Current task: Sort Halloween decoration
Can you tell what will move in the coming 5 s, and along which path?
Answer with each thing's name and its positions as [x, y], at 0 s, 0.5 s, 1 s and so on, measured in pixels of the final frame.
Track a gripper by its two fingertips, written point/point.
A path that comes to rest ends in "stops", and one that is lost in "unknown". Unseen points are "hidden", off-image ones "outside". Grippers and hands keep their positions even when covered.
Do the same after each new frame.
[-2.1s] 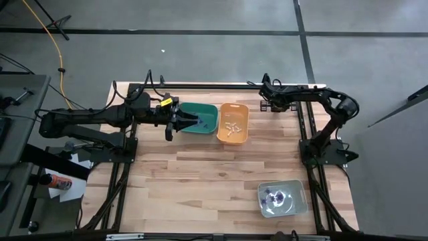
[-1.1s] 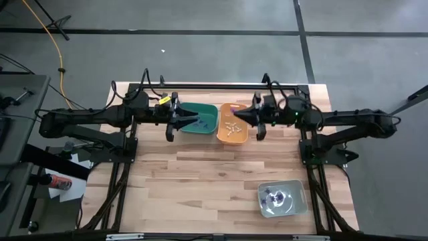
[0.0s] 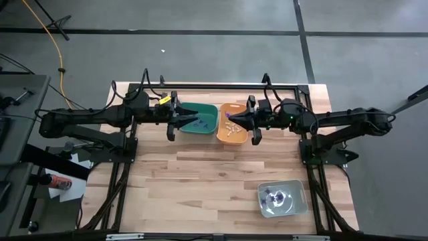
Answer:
purple toy spider: [228, 115] [241, 173] hidden hidden hidden hidden [286, 195] stops
robot's left gripper: [198, 113]/[198, 118] [198, 115]/[198, 119] [197, 117]/[198, 121] [197, 117]/[198, 121] [197, 117]/[198, 121] [197, 117]/[198, 121] [197, 117]/[198, 121] [198, 113]/[198, 117] [198, 115]/[197, 115] [193, 111]/[193, 111] [176, 117]/[176, 117]
robot's right gripper: [229, 118]/[229, 118] [242, 172]/[242, 172] [288, 214]/[288, 214] [289, 199]/[289, 199] [289, 194]/[289, 194] [289, 193]/[291, 193] [275, 196]/[278, 194] [242, 127]/[243, 124] [237, 107]/[237, 107] [238, 112]/[238, 112] [238, 114]/[238, 114]

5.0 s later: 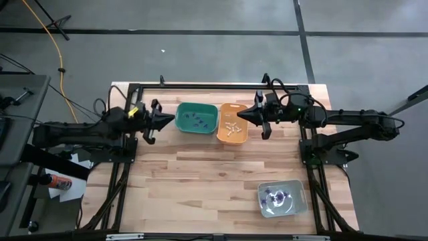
robot's left gripper: [176, 117]/[176, 117] [166, 118]/[166, 118] [168, 122]/[168, 122] [169, 122]/[169, 122] [169, 122]/[169, 122] [169, 123]/[169, 123] [170, 128]/[170, 128] [169, 132]/[169, 132] stops
robot's right gripper: [238, 114]/[238, 114] [238, 114]/[238, 114] [247, 123]/[247, 123] [266, 128]/[266, 128] [269, 138]/[269, 138] [268, 142]/[268, 142] [266, 145]/[266, 145] [270, 142]/[270, 142] stops

